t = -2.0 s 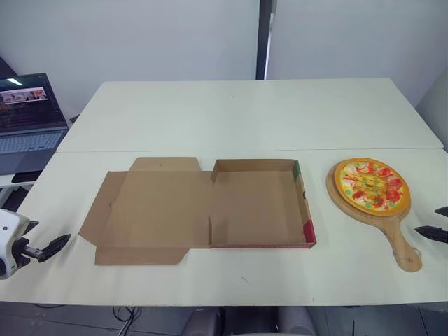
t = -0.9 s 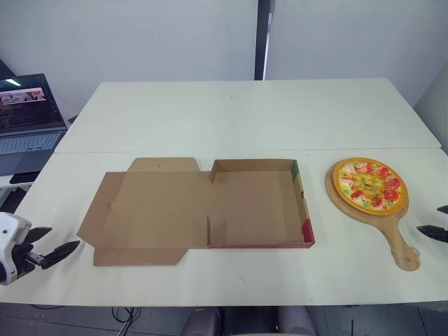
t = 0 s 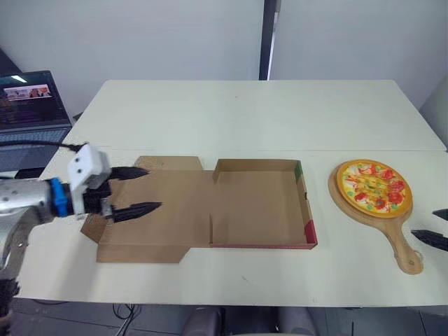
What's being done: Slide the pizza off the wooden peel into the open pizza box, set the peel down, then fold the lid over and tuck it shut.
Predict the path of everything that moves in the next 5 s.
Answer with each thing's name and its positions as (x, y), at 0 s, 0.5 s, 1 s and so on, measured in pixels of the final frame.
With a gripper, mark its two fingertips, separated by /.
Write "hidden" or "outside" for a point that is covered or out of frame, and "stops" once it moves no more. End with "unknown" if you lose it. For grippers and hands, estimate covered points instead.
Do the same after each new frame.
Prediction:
toy pizza: (372, 186) (372, 186) (372, 186) (372, 186) (371, 183) (364, 166) (357, 148) (316, 150) (286, 160) (261, 191) (248, 210)
wooden pizza peel: (372, 202) (372, 202) (372, 202) (372, 202) (371, 198) (366, 181) (362, 164) (324, 163) (301, 162) (302, 156) (320, 135)
left gripper: (150, 172)/(162, 204) (222, 181)/(220, 223) (243, 188)/(237, 234) (246, 190)/(240, 236) (241, 188)/(238, 233) (219, 177)/(223, 217) (197, 166)/(209, 201) (179, 176)/(192, 211) (176, 185)/(187, 223) (178, 190)/(188, 231) (181, 194)/(190, 235)
right gripper: (432, 212)/(410, 232) (420, 217)/(394, 234) (403, 227)/(377, 235) (397, 236)/(376, 241) (390, 230)/(383, 231) (394, 209)/(386, 213) (398, 187)/(388, 195) (369, 173)/(361, 186) (348, 164)/(343, 180) (348, 157)/(346, 172) (369, 139)/(364, 155)

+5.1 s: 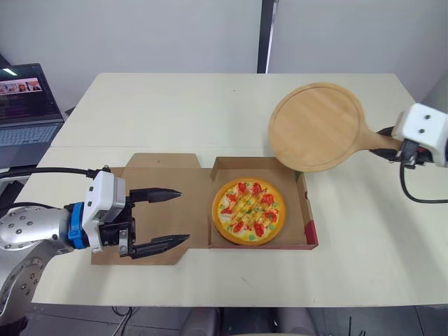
toy pizza: (248, 211) (248, 211) (248, 211) (248, 211) (248, 211) (248, 211) (248, 211) (248, 211) (249, 210) (254, 204) (255, 204)
wooden pizza peel: (325, 129) (367, 160) (382, 189) (384, 194) stops
left gripper: (182, 194)/(190, 236) (198, 188)/(202, 233) (211, 187)/(214, 234) (210, 188)/(212, 235) (201, 189)/(204, 235) (193, 191)/(197, 235) (191, 192)/(195, 236) (195, 192)/(198, 237) (195, 192)/(199, 237) (196, 192)/(199, 237) (192, 190)/(198, 232)
right gripper: (374, 134)/(369, 150) (408, 186)/(398, 196) (409, 220)/(400, 224) (428, 228)/(400, 235) (375, 202)/(360, 207) (321, 180)/(319, 182) (267, 195)/(266, 199) (258, 193)/(257, 203) (262, 193)/(261, 204) (270, 187)/(268, 197) (284, 180)/(282, 184)

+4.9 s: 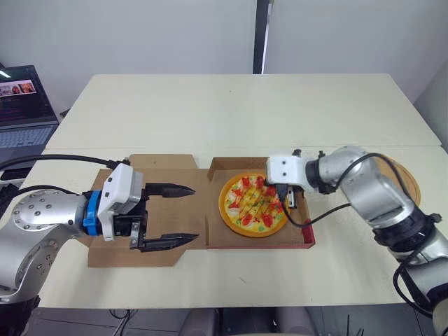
cardboard pizza box: (199, 209) (199, 209) (199, 209) (199, 209) (199, 209) (199, 209) (199, 209) (188, 203) (186, 198) (185, 192) (181, 181)
left gripper: (195, 192)/(199, 235) (181, 182)/(193, 217) (141, 181)/(163, 203) (112, 219)/(130, 221) (102, 280)/(106, 259) (120, 262)/(114, 241) (125, 242)/(124, 236) (125, 243)/(124, 239) (124, 233)/(123, 230) (124, 224)/(123, 221) (123, 209)/(122, 206)
right gripper: (266, 179)/(265, 184) (355, 182)/(353, 184) (396, 173)/(384, 180) (351, 164)/(339, 185) (269, 160)/(268, 198) (265, 159)/(264, 197) (265, 159)/(264, 198) (267, 158)/(266, 195) (279, 161)/(279, 187) (290, 164)/(292, 178) (294, 166)/(298, 173)

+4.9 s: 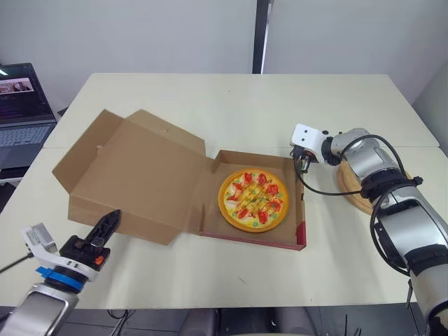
toy pizza: (253, 200) (251, 202) (247, 210) (240, 209) (239, 208) (240, 207) (240, 207) (242, 207) (248, 201) (251, 200) (254, 202)
wooden pizza peel: (384, 195) (384, 195) (384, 195) (384, 195) (384, 195) (384, 195) (384, 195) (384, 195) (375, 193) stops
cardboard pizza box: (180, 184) (183, 170) (205, 160) (235, 164) (242, 165) (243, 164) (244, 162) (245, 160) (255, 149) (260, 150) (262, 153)
left gripper: (121, 213)/(120, 209) (132, 196)/(133, 193) (148, 168)/(149, 166) (178, 138)/(178, 137) (187, 129)/(188, 129) (191, 125)/(192, 125) (195, 122)/(196, 122) (197, 119)/(199, 119) (208, 107)/(210, 108) (213, 107)/(215, 109) (213, 111)/(215, 112)
right gripper: (295, 167)/(299, 173) (287, 163)/(295, 172) (293, 181)/(297, 186) (293, 207)/(294, 211) (293, 189)/(293, 193) (295, 160)/(294, 163) (297, 131)/(295, 132) (300, 128)/(298, 129) (310, 118)/(307, 119) (314, 122)/(312, 124) (316, 127)/(313, 128)

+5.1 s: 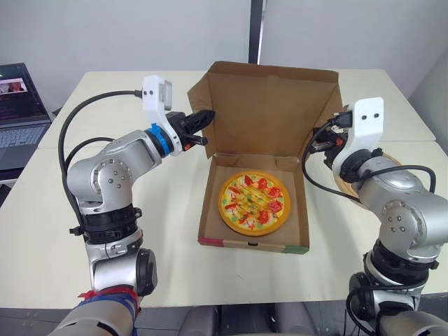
cardboard pizza box: (262, 154) (260, 160) (262, 172) (260, 173) (261, 165) (261, 159) (254, 160) (251, 162) (252, 163) (256, 164) (261, 165)
left gripper: (213, 111)/(215, 113) (210, 118)/(212, 120) (210, 133)/(212, 134) (209, 130)/(212, 131) (213, 123)/(217, 125) (214, 123)/(223, 125) (202, 115)/(213, 115) (186, 111)/(199, 114) (180, 110)/(193, 116) (191, 111)/(200, 115) (202, 111)/(208, 114)
right gripper: (316, 127)/(314, 129) (313, 134)/(311, 136) (313, 144)/(311, 146) (311, 141)/(309, 142) (311, 132)/(309, 134) (311, 130)/(309, 132) (302, 130)/(300, 132) (299, 131)/(297, 132) (301, 131)/(299, 133) (306, 133)/(304, 134) (311, 134)/(309, 136)

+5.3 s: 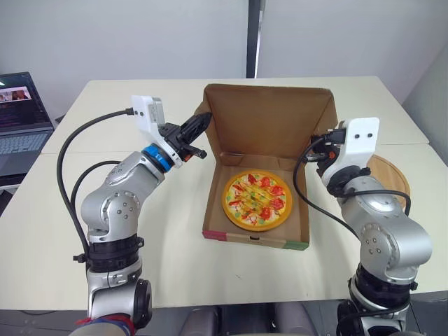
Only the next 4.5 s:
cardboard pizza box: (263, 165) (261, 176) (259, 187) (261, 192) (260, 193) (262, 199) stops
left gripper: (209, 112)/(212, 113) (209, 127)/(211, 128) (206, 140)/(208, 143) (206, 149)/(209, 152) (205, 150)/(208, 153) (208, 155)/(211, 158) (179, 168)/(191, 179) (213, 156)/(218, 165) (229, 171)/(230, 174) (233, 178)/(234, 180)
right gripper: (314, 135)/(311, 136) (310, 149)/(308, 151) (308, 163)/(305, 166) (311, 181)/(286, 184) (363, 176)/(340, 183) (316, 154)/(314, 156) (311, 159)/(308, 161) (305, 169)/(302, 171) (329, 178)/(327, 180) (322, 197)/(320, 200)

